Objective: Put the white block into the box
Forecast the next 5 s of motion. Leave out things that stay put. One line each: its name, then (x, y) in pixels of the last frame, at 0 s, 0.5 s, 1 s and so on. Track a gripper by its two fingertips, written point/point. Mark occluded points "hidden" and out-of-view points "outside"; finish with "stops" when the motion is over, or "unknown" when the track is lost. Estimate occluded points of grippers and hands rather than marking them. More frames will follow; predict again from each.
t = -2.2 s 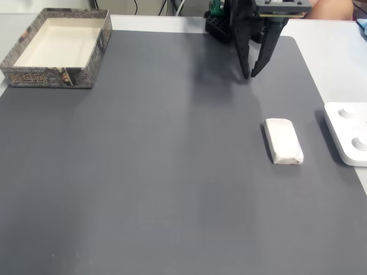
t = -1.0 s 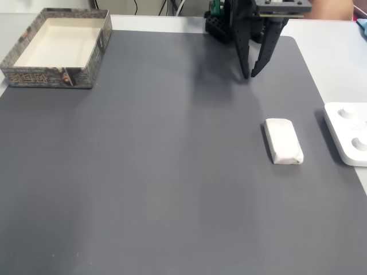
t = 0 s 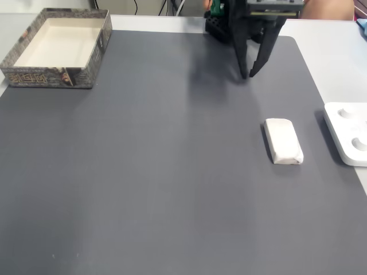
black robot gripper: (244, 78)/(251, 76) (255, 82)/(262, 80) (265, 87)/(273, 85) (268, 114)/(275, 112) (274, 124)/(282, 123) (281, 131)/(294, 129) (277, 130)/(304, 128) (268, 128)/(306, 124) (268, 134)/(310, 130) (268, 134)/(310, 130) (267, 136)/(307, 132)

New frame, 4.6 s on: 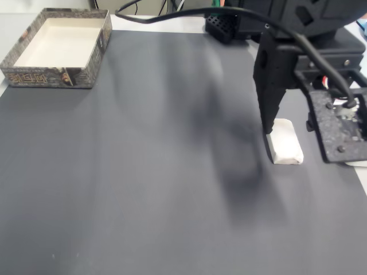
white block: (283, 141) (283, 141) (283, 141) (283, 141) (283, 141) (283, 141) (283, 141) (285, 141) (284, 139) (278, 129) (245, 86)
black robot gripper: (268, 133)/(310, 129) (267, 136)/(307, 133) (267, 138)/(306, 135) (266, 140)/(306, 136) (264, 141)/(306, 136) (262, 142)/(305, 137) (263, 144)/(303, 138) (267, 146)/(299, 139) (267, 143)/(296, 137) (262, 132)/(290, 127) (229, 86)/(259, 85)

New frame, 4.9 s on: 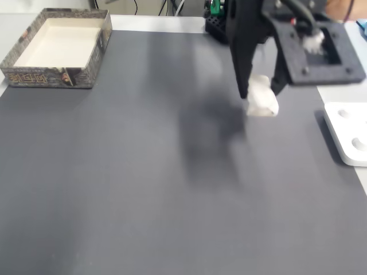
white block: (260, 96) (184, 46) (129, 22) (88, 15) (60, 17) (56, 31) (57, 40) (58, 45) (59, 51) (60, 54) (60, 54)
black robot gripper: (244, 98)/(274, 94) (171, 39)/(201, 50) (117, 13)/(145, 28) (76, 8)/(102, 21) (48, 12)/(73, 24) (43, 27)/(69, 37) (43, 36)/(71, 44) (44, 42)/(74, 48) (45, 48)/(77, 52) (42, 50)/(78, 53) (33, 43)/(78, 48)

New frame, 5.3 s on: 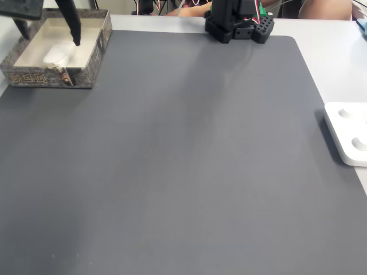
black robot gripper: (28, 39)/(77, 45) (70, 36)/(125, 43) (112, 33)/(172, 42) (190, 49)/(220, 52) (254, 61)/(263, 59) (263, 65)/(271, 62) (262, 74)/(269, 72) (260, 79)/(266, 77) (255, 79)/(261, 77) (252, 79)/(259, 76) (251, 78)/(258, 76)

